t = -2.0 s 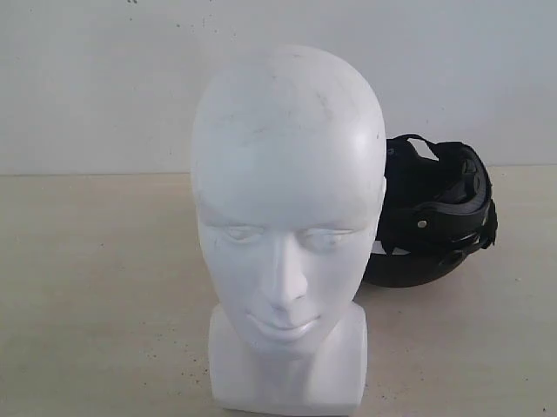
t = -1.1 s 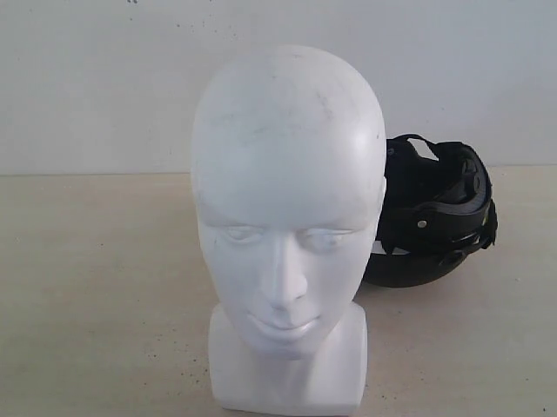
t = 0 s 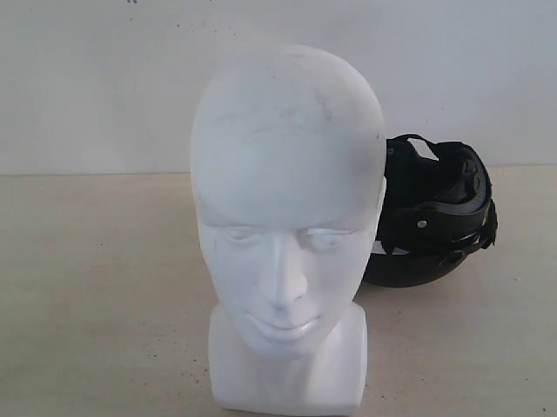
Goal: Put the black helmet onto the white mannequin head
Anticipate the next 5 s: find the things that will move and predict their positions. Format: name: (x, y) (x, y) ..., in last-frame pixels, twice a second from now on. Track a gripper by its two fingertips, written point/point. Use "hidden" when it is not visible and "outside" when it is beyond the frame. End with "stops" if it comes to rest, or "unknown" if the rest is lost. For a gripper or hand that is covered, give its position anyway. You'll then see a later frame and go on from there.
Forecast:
black helmet with tinted visor: (418, 211) (418, 211) (418, 211) (418, 211) (419, 212) (432, 217) (470, 230) (518, 297) (507, 292) (525, 295) (528, 295)
right gripper: outside outside (475, 156)/(514, 162) (460, 173)/(494, 183) (456, 175)/(489, 185) (482, 195)/(506, 206) (540, 204)/(555, 213) (541, 224)/(555, 228) (540, 222)/(555, 226) (540, 154)/(555, 162) outside

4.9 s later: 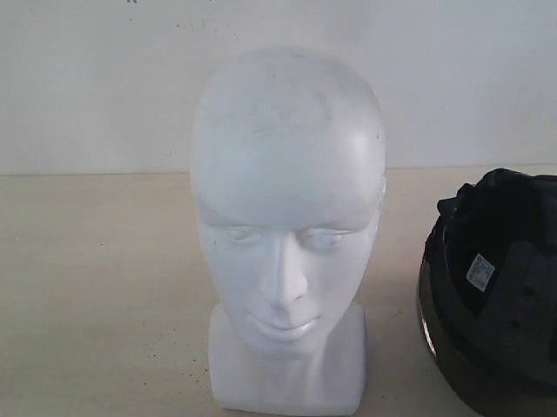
black helmet with tinted visor: (528, 295) (525, 295) (514, 294) (523, 294) (531, 292) (533, 288) (528, 283) (519, 276) (513, 275) (510, 275) (538, 265)

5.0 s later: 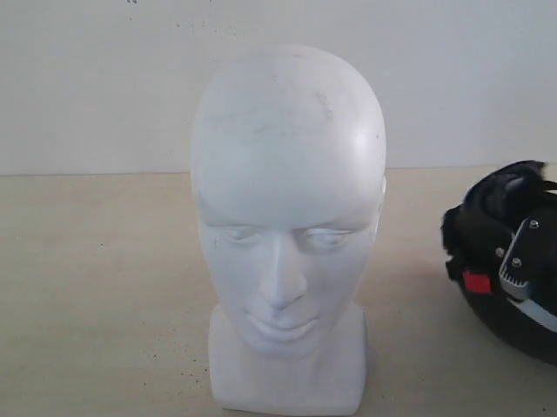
black helmet with tinted visor: (538, 265) (554, 256) (536, 200) (518, 143) (535, 73) (553, 2) (528, 1) (513, 1) hidden hidden hidden
right gripper: outside (535, 265)/(548, 282) (527, 198)/(544, 198) (518, 130)/(540, 113) outside outside outside outside outside outside outside

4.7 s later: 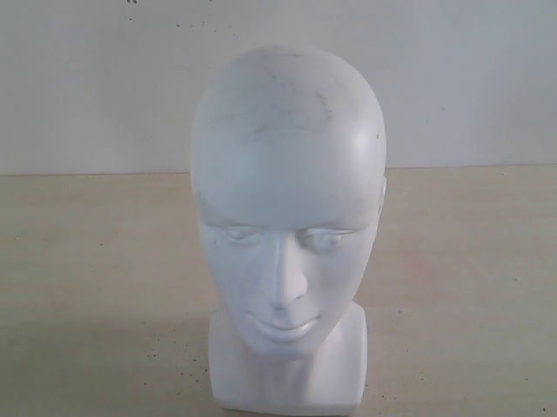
black helmet with tinted visor: hidden hidden hidden (104, 4) (130, 15) (155, 26) (154, 33) (150, 41) (165, 58) (180, 75) (195, 78)
right gripper: outside outside outside outside outside outside outside outside outside (318, 4)/(335, 22) (331, 3)/(348, 17)

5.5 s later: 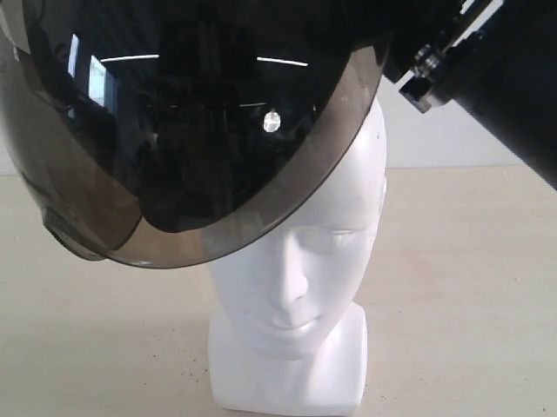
black helmet with tinted visor: (205, 70) (207, 76) (235, 113) (254, 119) (265, 122) (267, 122) (268, 123) (269, 124) (269, 126) (260, 131) (256, 142)
right gripper: (344, 0)/(361, 9) (335, 0)/(352, 13) (332, 4)/(352, 48) (356, 20)/(368, 66) (366, 33)/(374, 78) (366, 37)/(374, 82) (366, 40)/(375, 85) (367, 42)/(376, 87) (365, 45)/(375, 90) (353, 55)/(363, 100) (338, 71)/(353, 118)

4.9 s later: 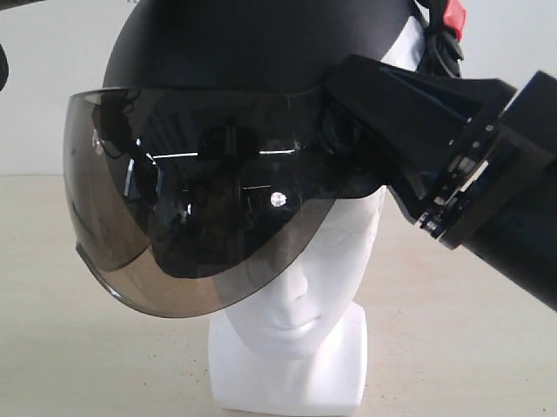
black helmet with tinted visor: (255, 142) (259, 142) (268, 158) stops
right gripper: (336, 71)/(351, 117) (345, 72)/(364, 120) (370, 111)/(393, 147) (414, 125)/(431, 164) (486, 137)/(499, 173) (509, 133)/(511, 155) (452, 129)/(453, 146) (425, 128)/(426, 154) (424, 125)/(427, 159) (423, 121)/(428, 165) (422, 117)/(428, 169)

